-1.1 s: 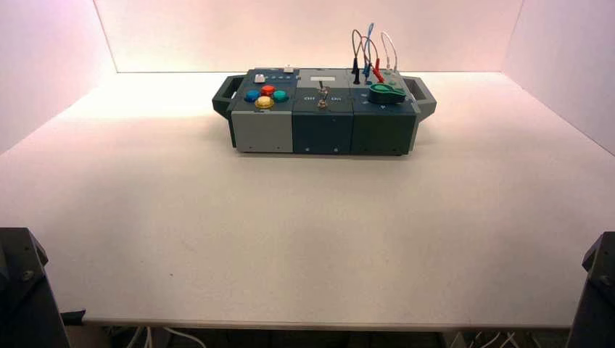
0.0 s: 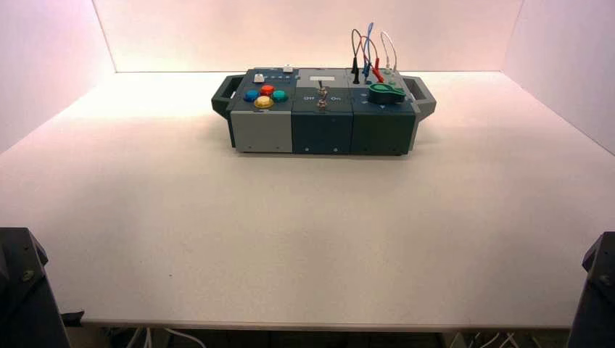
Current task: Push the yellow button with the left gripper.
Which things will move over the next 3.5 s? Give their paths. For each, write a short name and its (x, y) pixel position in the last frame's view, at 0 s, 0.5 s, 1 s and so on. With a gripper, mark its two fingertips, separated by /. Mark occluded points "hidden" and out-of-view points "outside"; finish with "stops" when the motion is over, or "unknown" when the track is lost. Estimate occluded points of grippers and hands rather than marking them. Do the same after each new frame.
robot's left gripper: outside (213, 12)/(213, 12) (234, 32)/(234, 32) (248, 54)/(248, 54) (259, 75)/(259, 75) (260, 84)/(260, 84) (262, 93)/(262, 93) (263, 92)/(263, 92)
robot's right gripper: outside outside outside outside stops

